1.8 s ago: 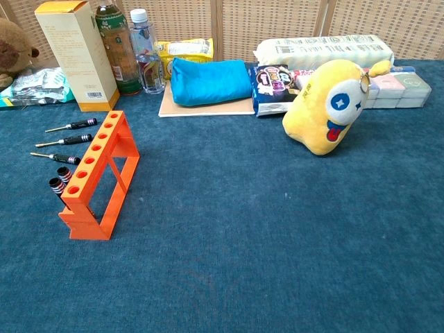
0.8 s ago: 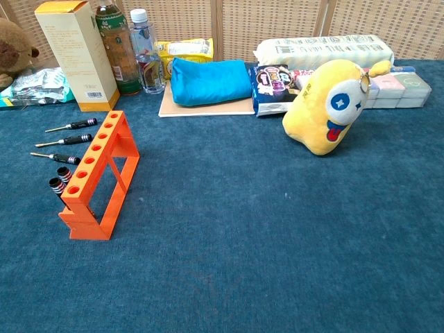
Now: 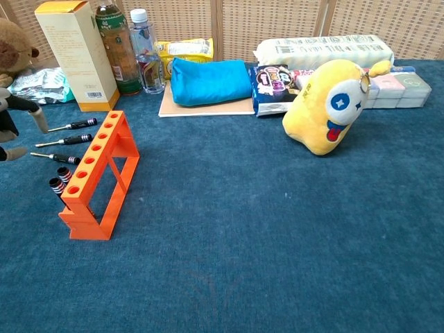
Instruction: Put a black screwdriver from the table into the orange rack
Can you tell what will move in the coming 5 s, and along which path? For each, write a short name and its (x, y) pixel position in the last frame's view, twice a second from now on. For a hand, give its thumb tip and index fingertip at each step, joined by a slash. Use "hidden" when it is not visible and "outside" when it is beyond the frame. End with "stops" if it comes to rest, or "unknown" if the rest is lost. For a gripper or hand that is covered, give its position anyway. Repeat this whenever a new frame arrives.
black screwdriver with gold shaft: (60, 158) (60, 158) (60, 158) (60, 158) (60, 158) (60, 158) (60, 158) (64, 155) (61, 145) (37, 127) (11, 110)
five-fingered robot hand: (25, 150)/(46, 131) (48, 157)/(65, 142) (58, 160)/(72, 149) (62, 162)/(75, 154) (65, 163)/(79, 155) (66, 163)/(80, 156) (67, 165)/(81, 158) (66, 163)/(78, 157) (59, 154)/(70, 149) (32, 135)/(45, 128) (0, 113)/(10, 104)

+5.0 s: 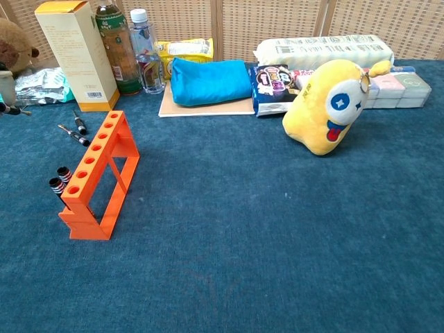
black screwdriver with gold shaft: (11, 110) (9, 114) (18, 124) (29, 117) (29, 121) (26, 129) (32, 128) (40, 134) (46, 141) (51, 147) (52, 153)
five-fingered robot hand: (0, 113)/(10, 104) (0, 111)/(2, 98) (0, 115)/(3, 102) (11, 111)/(16, 95) (9, 115)/(18, 99) (2, 120)/(12, 104) (10, 122)/(21, 105) (20, 129)/(30, 113) (28, 137)/(37, 120) (33, 143)/(42, 127) (35, 148)/(44, 133)

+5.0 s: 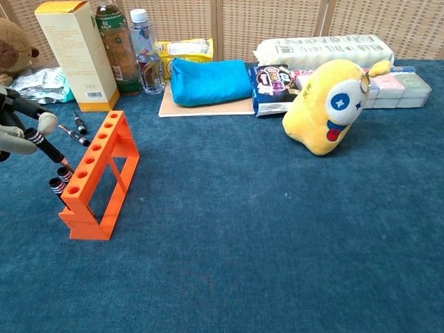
black screwdriver with gold shaft: (52, 153) (51, 151) (54, 151) (56, 151) (57, 155) (81, 175) stops
five-fingered robot hand: (35, 148)/(44, 133) (34, 147)/(44, 132) (36, 147)/(46, 131) (38, 148)/(48, 132) (40, 150)/(50, 135) (42, 151)/(85, 134) (41, 135)/(86, 103) (15, 128)/(52, 108) (3, 130)/(11, 110) (0, 132)/(15, 108) (0, 131)/(22, 100)

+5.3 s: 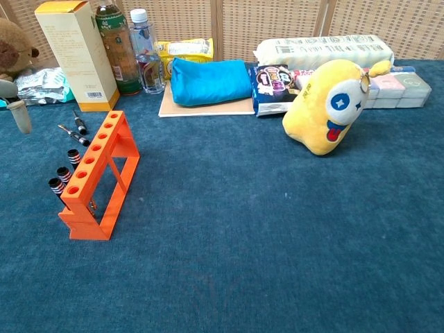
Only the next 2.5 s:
five-fingered robot hand: (0, 128)/(16, 91) (11, 130)/(50, 95) (33, 137)/(78, 104) (45, 143)/(94, 110) (39, 144)/(90, 110) (27, 132)/(77, 92)

